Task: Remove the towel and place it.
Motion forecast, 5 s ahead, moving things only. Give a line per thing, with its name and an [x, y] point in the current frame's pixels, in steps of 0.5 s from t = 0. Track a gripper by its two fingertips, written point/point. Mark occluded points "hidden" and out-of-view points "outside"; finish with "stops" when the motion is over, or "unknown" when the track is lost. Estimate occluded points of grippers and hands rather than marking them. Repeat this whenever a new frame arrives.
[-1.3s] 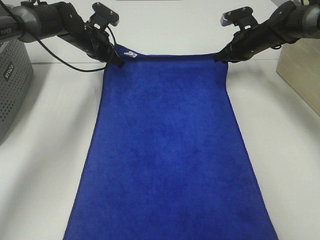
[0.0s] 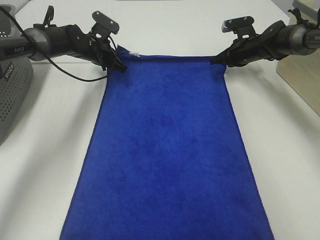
left gripper: [123, 71]/[126, 68] [123, 70]/[126, 67] [124, 68]/[126, 65] [124, 68]/[127, 65] [124, 69]/[128, 65] [120, 65]/[124, 59] [110, 48]/[113, 36] [79, 23]/[57, 14] outside outside outside
right gripper: [211, 64]/[210, 59] [202, 63]/[202, 59] [202, 60]/[201, 56] [201, 61]/[200, 57] [201, 63]/[199, 58] [207, 60]/[203, 56] [228, 46]/[217, 45] [263, 21]/[241, 21] outside outside outside

